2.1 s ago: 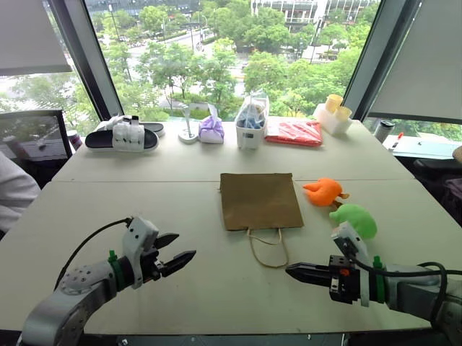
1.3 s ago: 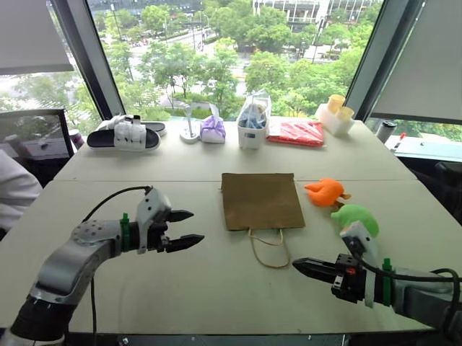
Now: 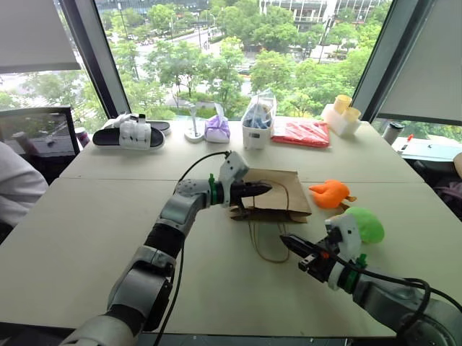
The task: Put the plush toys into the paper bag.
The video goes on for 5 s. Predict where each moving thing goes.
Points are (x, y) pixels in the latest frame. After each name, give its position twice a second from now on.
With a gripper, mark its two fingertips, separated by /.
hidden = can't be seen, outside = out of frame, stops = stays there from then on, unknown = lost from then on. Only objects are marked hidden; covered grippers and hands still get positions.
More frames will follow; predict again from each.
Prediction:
brown paper bag: (269, 196) (266, 199) (263, 202) (260, 203) (260, 201) (259, 198) (260, 200) (261, 200) (261, 198) (262, 203) (261, 209)
green plush toy: (362, 225) (353, 221) (351, 220) (348, 218) (349, 219) (351, 220) (351, 219) (356, 216) (346, 203) (308, 204) (289, 209)
orange plush toy: (331, 194) (323, 190) stops
left gripper: (271, 186)/(272, 187) (282, 187)/(282, 189) (285, 172)/(286, 174) (287, 155)/(287, 156) (289, 159)/(290, 161) (282, 162)/(282, 164) (287, 168)/(287, 169) (287, 171)/(287, 173) (285, 166)/(285, 167) (298, 165)/(298, 167) (302, 166)/(302, 167)
right gripper: (279, 236)/(282, 235) (269, 213)/(271, 211) (259, 206)/(263, 204) (253, 202)/(258, 199) (259, 205)/(264, 203) (268, 210)/(271, 208) (335, 196)/(362, 192) (337, 218)/(350, 205) (334, 207)/(347, 198) (298, 211)/(309, 199) (279, 214)/(289, 201)

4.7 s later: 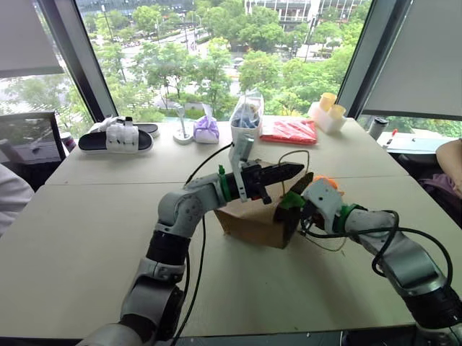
brown paper bag: (263, 206) (260, 210) (256, 207) (254, 202) stops
green plush toy: (297, 206) (284, 211) hidden hidden hidden hidden hidden hidden hidden hidden hidden
orange plush toy: (320, 190) (322, 190) (320, 190) (318, 191) (329, 187) (346, 183) (324, 193) (292, 196) (279, 196) (274, 196) (268, 197)
left gripper: (304, 165)/(304, 167) (300, 166)/(300, 168) (283, 159)/(283, 161) (272, 154)/(272, 155) (274, 154)/(275, 155) (278, 153)/(279, 154) (284, 154)/(285, 156) (294, 155)/(295, 157) (293, 151)/(293, 153) (283, 145)/(284, 147) (274, 139)/(275, 140)
right gripper: (287, 213)/(297, 200) (273, 215)/(284, 201) (295, 193)/(317, 181) (308, 183)/(330, 175) (317, 183)/(332, 175) (337, 182)/(347, 172) (317, 190)/(325, 184) (284, 192)/(290, 186) (283, 196)/(293, 192) (301, 206)/(316, 206) (318, 215)/(339, 220)

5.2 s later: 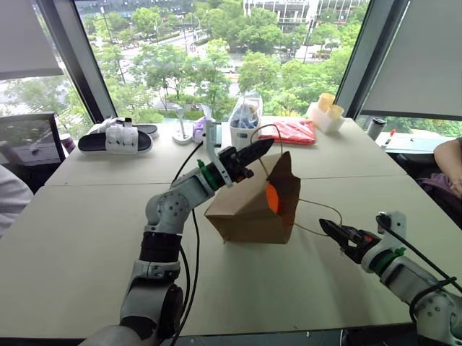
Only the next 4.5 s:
brown paper bag: (257, 203) (256, 200) (275, 210) (272, 211) (271, 211) (277, 212) (278, 212) (278, 211) (281, 210) (284, 209)
orange plush toy: (268, 198) (266, 196) (277, 209) (274, 211) (273, 211) (276, 212) hidden hidden hidden hidden
left gripper: (274, 138)/(274, 140) (271, 141)/(272, 142) (257, 141)/(258, 143) (246, 148)/(262, 151) (216, 177)/(227, 184) (228, 201)/(239, 218) (241, 207)/(254, 231) (250, 203)/(261, 223) (252, 199)/(259, 211) (255, 195)/(257, 198)
right gripper: (319, 219)/(329, 221) (325, 195)/(327, 195) (318, 157)/(320, 156) (303, 181)/(321, 180) (287, 234)/(299, 229) (256, 233)/(259, 231) (253, 226)/(256, 223) (257, 232)/(259, 230) (263, 246)/(265, 244) (269, 259)/(271, 258)

